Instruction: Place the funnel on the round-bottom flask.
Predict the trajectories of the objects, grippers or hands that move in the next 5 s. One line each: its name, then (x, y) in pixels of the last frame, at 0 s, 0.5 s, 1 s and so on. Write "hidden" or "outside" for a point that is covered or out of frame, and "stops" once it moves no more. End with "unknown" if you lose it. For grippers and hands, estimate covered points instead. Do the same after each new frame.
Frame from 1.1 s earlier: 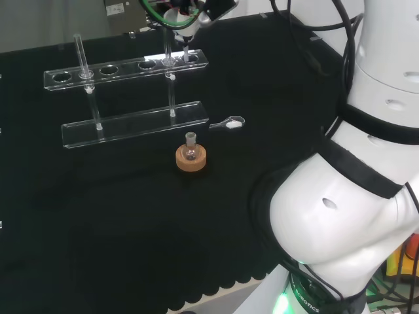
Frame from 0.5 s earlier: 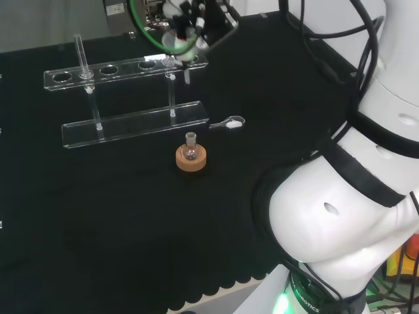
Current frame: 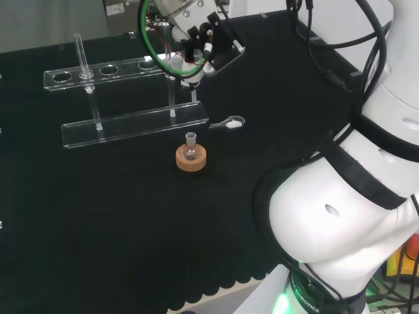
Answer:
small translucent funnel: (187, 75) (189, 89) (187, 98) (185, 105) (185, 108) (185, 109) (182, 112) (181, 113) (183, 113) (184, 114) (185, 116)
robot's hand: (189, 68) (191, 82) (189, 93) (188, 100) (187, 101) (188, 103) (184, 105) (184, 106) (184, 107) stops

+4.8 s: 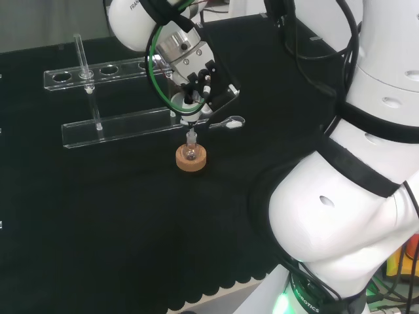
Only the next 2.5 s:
small translucent funnel: (185, 114) (184, 118) (185, 120) (185, 122) stops

